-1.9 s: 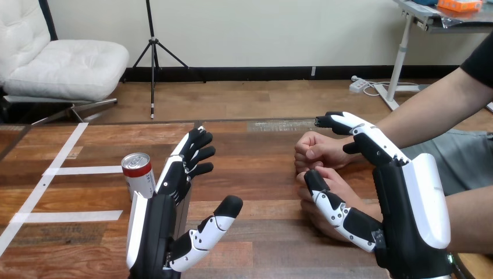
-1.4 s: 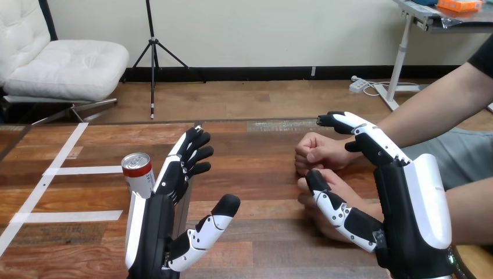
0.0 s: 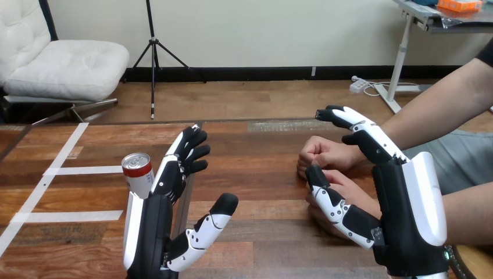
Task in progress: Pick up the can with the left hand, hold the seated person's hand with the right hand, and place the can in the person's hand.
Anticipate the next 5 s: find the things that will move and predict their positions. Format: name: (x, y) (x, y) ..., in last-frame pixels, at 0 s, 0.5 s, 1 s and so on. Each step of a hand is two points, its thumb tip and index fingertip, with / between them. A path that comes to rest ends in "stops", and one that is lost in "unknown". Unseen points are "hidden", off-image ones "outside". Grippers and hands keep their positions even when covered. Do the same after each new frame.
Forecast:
left robot hand: (231, 197)/(197, 126) (225, 195)/(189, 126) (203, 182)/(162, 119) (187, 171)/(142, 112) (186, 167)/(137, 106) (181, 163)/(126, 101) (176, 160)/(116, 101) (177, 158)/(112, 100) (177, 157)/(108, 100) (184, 160)/(116, 104) (186, 160)/(121, 107)

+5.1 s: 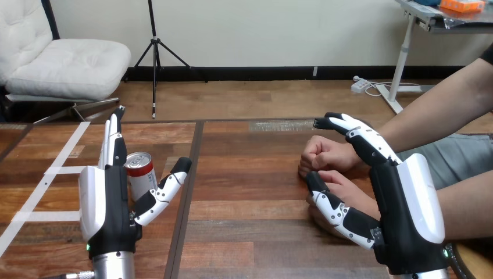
left robot hand: (186, 160)/(122, 108) (183, 160)/(120, 110) (181, 160)/(119, 113) (182, 160)/(120, 114) (183, 161)/(121, 115) (180, 162)/(118, 116) (178, 162)/(117, 115) (175, 159)/(115, 110) (175, 154)/(115, 105) stops

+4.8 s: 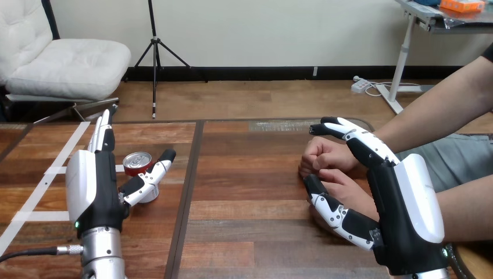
left robot hand: (171, 152)/(115, 106) (171, 153)/(117, 110) (172, 155)/(119, 112) (174, 158)/(122, 115) (176, 161)/(124, 118) (176, 161)/(126, 119) (176, 162)/(128, 119) (176, 162)/(129, 119) (177, 161)/(132, 120) (178, 160)/(135, 121) (179, 160)/(138, 122)

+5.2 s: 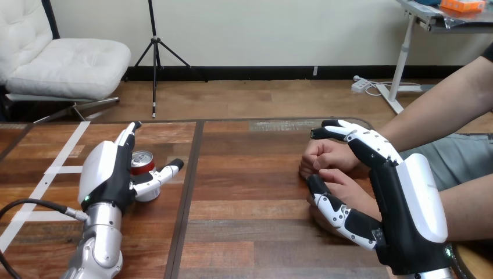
left robot hand: (180, 163)/(139, 123) (180, 168)/(141, 130) (175, 172)/(135, 134) (174, 172)/(134, 136) (168, 168)/(132, 135) (161, 173)/(137, 142) (161, 171)/(137, 142) (164, 171)/(139, 145) (168, 174)/(142, 148) (171, 176)/(144, 150) (174, 177)/(145, 151)

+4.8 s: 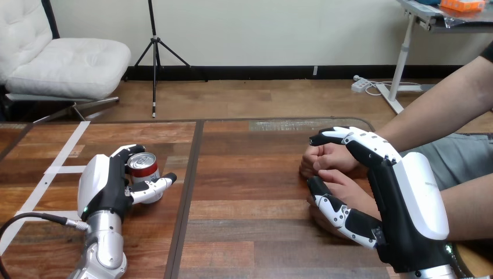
red and white can: (146, 178) (150, 181) (155, 184) (159, 186) (163, 184) (162, 182) (164, 178) (167, 175) (170, 171) (178, 169) (188, 167)
left robot hand: (173, 176)/(144, 150) (174, 177)/(147, 152) (176, 178)/(150, 154) (177, 178)/(153, 156) (180, 177)/(156, 155) (179, 175)/(155, 152) (181, 172)/(156, 149) (183, 169)/(157, 145) (187, 166)/(160, 142) (195, 166)/(168, 138) (204, 166)/(177, 136)

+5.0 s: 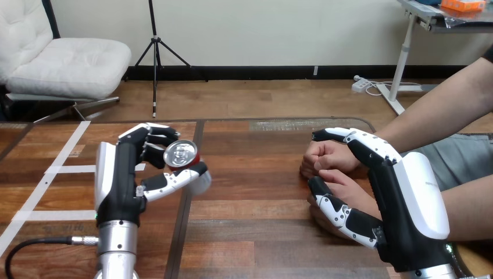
red and white can: (188, 167) (198, 160) (200, 158) (203, 161) stops
left robot hand: (204, 166)/(177, 136) (215, 160)/(188, 127) (218, 158)/(191, 125) (220, 162)/(193, 128) (220, 163)/(194, 129) stops
right robot hand: (313, 180)/(313, 136) (314, 207)/(314, 146) (331, 242)/(329, 163) (349, 254)/(340, 173) (358, 256)/(348, 178) (367, 254)/(356, 177) (377, 248)/(366, 171) (387, 249)/(375, 172) (397, 255)/(385, 178) (404, 257)/(393, 183) (401, 258)/(387, 187)

